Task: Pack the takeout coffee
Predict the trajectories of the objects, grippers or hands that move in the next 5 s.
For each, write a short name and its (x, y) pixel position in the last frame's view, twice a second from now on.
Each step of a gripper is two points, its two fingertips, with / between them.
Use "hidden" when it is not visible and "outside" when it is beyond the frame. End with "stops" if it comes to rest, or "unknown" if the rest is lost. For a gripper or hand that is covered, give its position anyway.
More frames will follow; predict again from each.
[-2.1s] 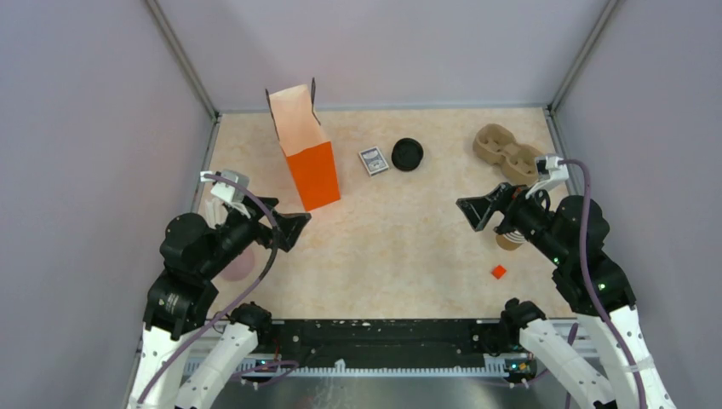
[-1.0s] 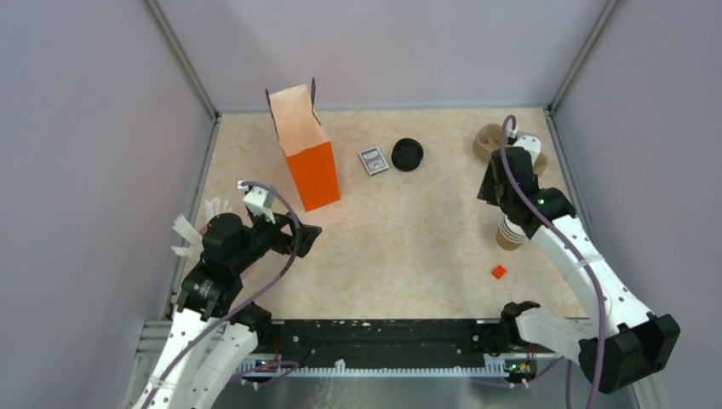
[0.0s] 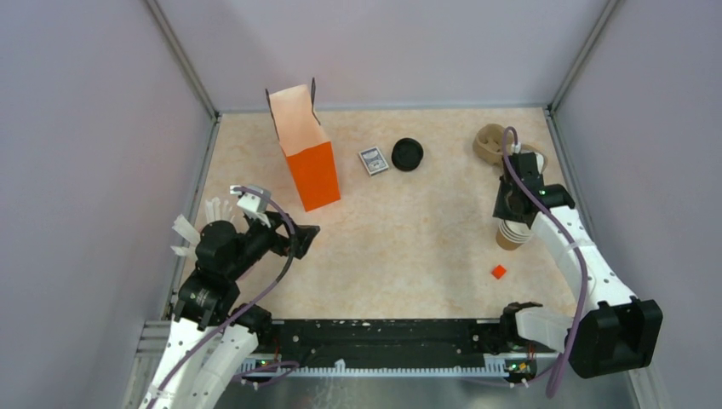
brown paper cup: (517, 224) (517, 224) (517, 223) (516, 223) (518, 218) (519, 194) (437, 202) (401, 232) (397, 236) stops
robot's left gripper: (290, 214)/(319, 225) (291, 214)/(319, 226) (292, 215)/(319, 226) (291, 214)/(319, 226) (291, 214)/(319, 226) (291, 214)/(319, 226) (281, 212)/(311, 221) (263, 213)/(296, 217) (260, 212)/(293, 216) (268, 213)/(301, 218) (273, 213)/(304, 220)
robot's right gripper: (502, 212)/(510, 214) (504, 212)/(508, 213) (506, 212)/(506, 212) (506, 213)/(506, 213) (515, 202)/(515, 202) (526, 169)/(526, 169) (420, 204)/(420, 204) (387, 233)/(387, 233) (381, 240)/(384, 237) (415, 178)/(420, 178) (427, 171)/(432, 173)

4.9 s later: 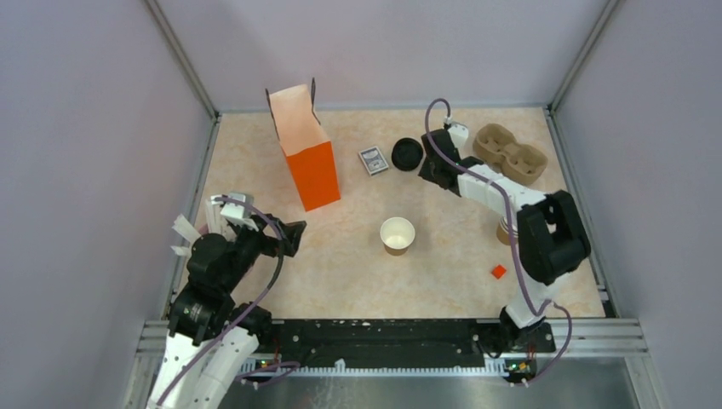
black cup lid: (407, 154) (407, 154) (407, 154) (407, 154) (407, 154) (407, 154) (407, 154) (407, 152) (409, 147) (412, 153) (402, 178)
robot's left gripper: (273, 213)/(304, 220) (274, 213)/(305, 221) (275, 213)/(306, 220) (275, 212)/(306, 220) (274, 212)/(305, 220) (274, 212)/(305, 220) (274, 212)/(305, 220) (274, 212)/(305, 220) (273, 212)/(305, 220) (275, 212)/(306, 220) (305, 201)/(329, 213)
robot's right gripper: (426, 170)/(431, 172) (427, 160)/(431, 162) (424, 156)/(428, 158) (423, 154)/(426, 156) (421, 156)/(424, 158) (423, 158)/(423, 158) (423, 157)/(423, 157) (424, 157)/(424, 157) (426, 145)/(426, 145) (429, 153)/(429, 153) (419, 177)/(419, 177)

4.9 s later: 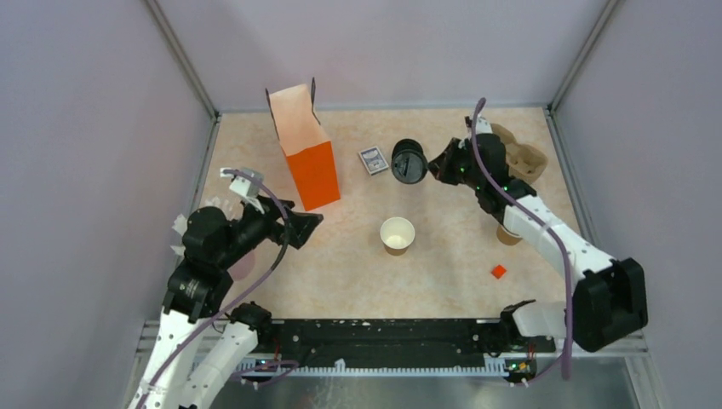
black cup lid: (408, 166) (377, 226) (370, 229) (366, 233) (327, 272) (247, 294) (239, 301) stops
robot's left gripper: (296, 202)/(322, 214) (331, 206)/(347, 214) (351, 215)/(365, 221) (358, 217)/(365, 220) (358, 216)/(363, 217) (327, 227)/(348, 228) (296, 195)/(325, 194) (264, 213)/(298, 207) (261, 287)/(291, 275) (255, 293)/(276, 271) (255, 292)/(269, 267)
robot's right gripper: (427, 166)/(427, 166) (395, 220)/(395, 220) (388, 223)/(388, 223) (388, 222)/(388, 222) (390, 221)/(392, 221) (383, 236)/(392, 233) (356, 252)/(364, 245) (336, 249)/(345, 245) (370, 227)/(380, 222) (394, 226)/(405, 219) (404, 225)/(417, 217)

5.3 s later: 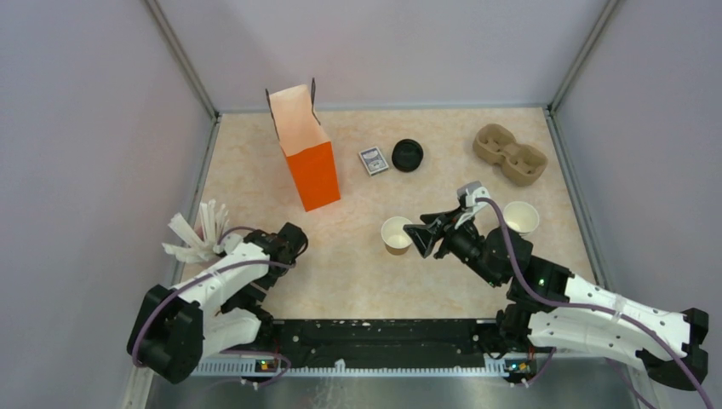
black cup lid: (238, 302) (236, 301) (240, 298) (248, 295) (256, 292) stops
robot's left gripper: (253, 291)/(268, 266) (250, 291)/(265, 266) (247, 295)/(260, 268) (256, 282)/(264, 266) (267, 278)/(274, 266) (268, 278)/(277, 267) (270, 271)/(279, 257) (259, 252)/(273, 236) (270, 271)/(287, 262) (273, 283)/(289, 275) (267, 282)/(282, 273)
robot's right gripper: (406, 224)/(419, 216) (406, 224)/(420, 216) (408, 223)/(421, 215) (410, 222)/(424, 214) (412, 221)/(428, 212) (415, 218)/(431, 210) (412, 219)/(429, 211) (392, 230)/(407, 222) (389, 229)/(403, 221) (395, 224)/(409, 216) (400, 223)/(414, 215)

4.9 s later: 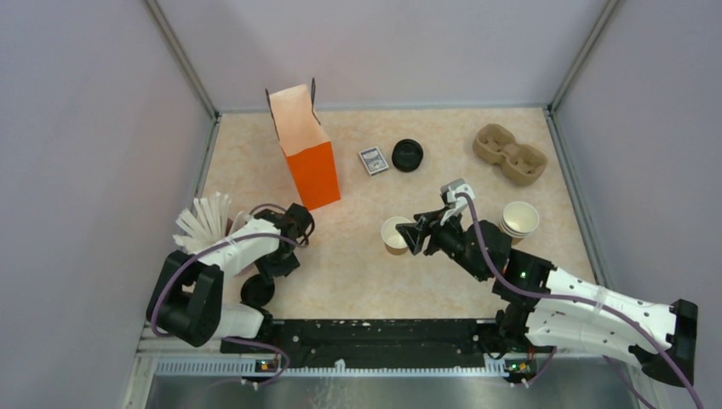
black cup lid: (257, 290) (257, 290) (268, 289) (309, 256) (353, 230) (365, 227) (365, 229) (362, 229) (362, 229) (372, 224) (388, 214)
robot's left gripper: (268, 283)/(284, 274) (272, 282)/(282, 277) (281, 279)/(281, 279) (323, 239)/(323, 239) (363, 220)/(363, 220) (364, 231)/(364, 231) (361, 232)/(361, 232) (361, 234)/(361, 234) (361, 234)/(361, 234) (357, 224)/(363, 236) (321, 191)/(348, 200)
robot's right gripper: (399, 223)/(413, 215) (402, 222)/(417, 214) (405, 221)/(420, 214) (394, 235)/(410, 221) (387, 244)/(397, 227) (384, 242)/(398, 217) (368, 256)/(381, 216) (359, 248)/(375, 210) (358, 247)/(373, 213) (368, 241)/(383, 211) (384, 225)/(406, 208)

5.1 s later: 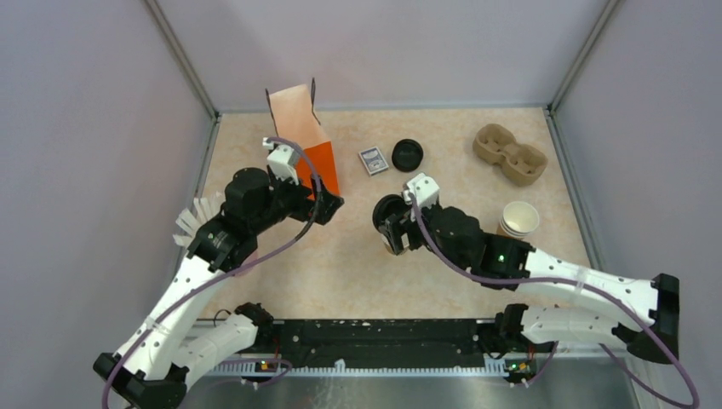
black cup lid: (390, 212) (396, 216) (397, 229) (397, 230) (398, 228) (399, 233) (397, 234) (400, 230) stops
robot's left gripper: (313, 189)/(343, 199) (296, 206)/(326, 218) (292, 206)/(323, 219) (286, 204)/(318, 217) (280, 203)/(313, 215) stops
robot's right gripper: (383, 224)/(406, 207) (391, 222)/(414, 208) (389, 232)/(411, 217) (390, 235)/(410, 221) (391, 233)/(411, 217) (391, 239)/(411, 223) (390, 240)/(409, 224) (392, 237)/(412, 221) stops

